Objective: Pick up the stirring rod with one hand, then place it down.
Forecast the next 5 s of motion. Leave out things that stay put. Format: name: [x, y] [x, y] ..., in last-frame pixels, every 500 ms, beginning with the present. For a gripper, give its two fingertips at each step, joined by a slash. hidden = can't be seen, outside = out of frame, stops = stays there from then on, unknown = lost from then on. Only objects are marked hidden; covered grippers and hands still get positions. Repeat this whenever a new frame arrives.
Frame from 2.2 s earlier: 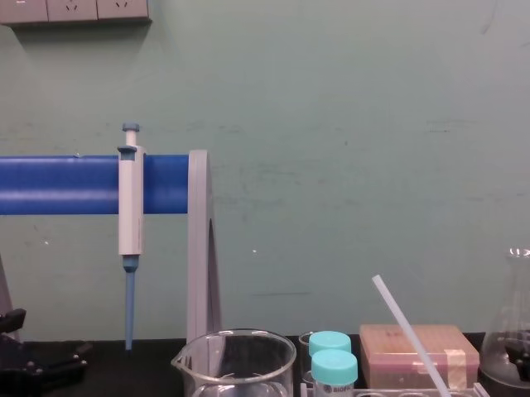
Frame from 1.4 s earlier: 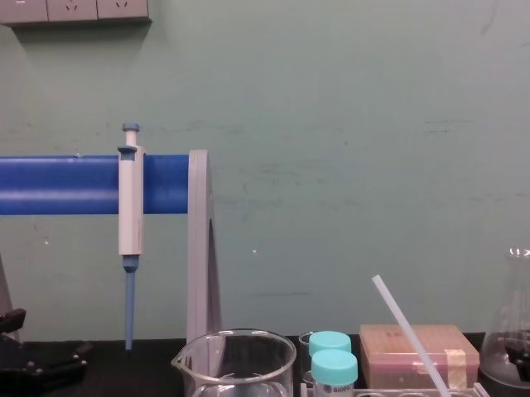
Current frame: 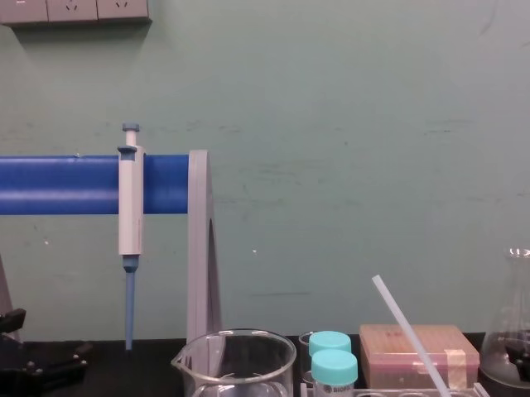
white translucent stirring rod: [434, 376] [434, 376] [434, 376] [434, 376] [434, 376] [434, 376] [434, 376] [436, 375] [443, 373] [442, 333] [455, 280]
right black gripper: [508, 349]/[528, 323] [511, 332]/[528, 308] [451, 313]/[494, 293] [410, 348]/[450, 320] [375, 356]/[416, 326] [369, 344]/[410, 312] [370, 340]/[407, 313] [380, 332]/[400, 319] [390, 328]/[397, 323] [395, 279]/[402, 275] [416, 220]/[424, 216]

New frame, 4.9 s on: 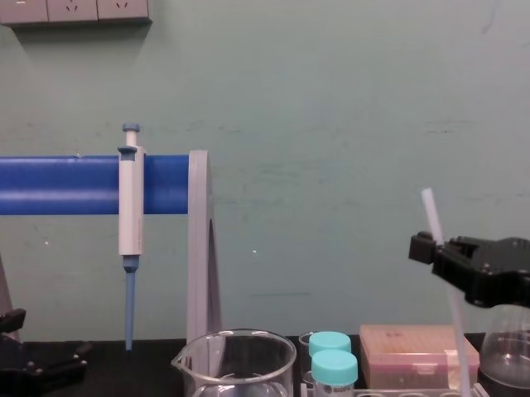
white translucent stirring rod: [454, 307] [458, 173] [444, 142] [445, 148] [444, 152] [444, 154] [443, 156] [444, 159] [443, 163] [464, 207] [473, 252]
right black gripper: [412, 247]/[421, 243] [429, 111]/[437, 109] [417, 81]/[426, 79] [417, 88]/[425, 86] [416, 91]/[424, 88] [415, 93]/[424, 90] [413, 94]/[422, 92] [413, 98]/[422, 95] [412, 101]/[422, 99] [427, 139]/[436, 137] [433, 182]/[441, 180]

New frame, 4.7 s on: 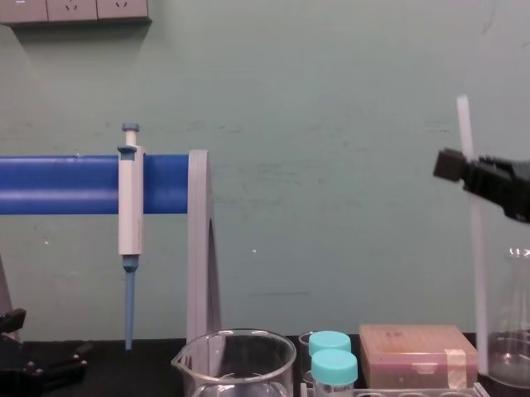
white translucent stirring rod: [478, 235] [469, 264] [461, 293] [455, 322] [450, 351] [448, 362] [444, 367] [438, 373] [434, 376] stops
right black gripper: [437, 163]/[446, 160] [430, 195]/[439, 193] [423, 228]/[432, 225] [417, 260]/[425, 256] [412, 292]/[419, 288] [406, 300]/[420, 292] [407, 295]/[433, 283] [437, 266]/[483, 253] [461, 265]/[517, 249] [475, 305]/[525, 286] [483, 329]/[528, 308]

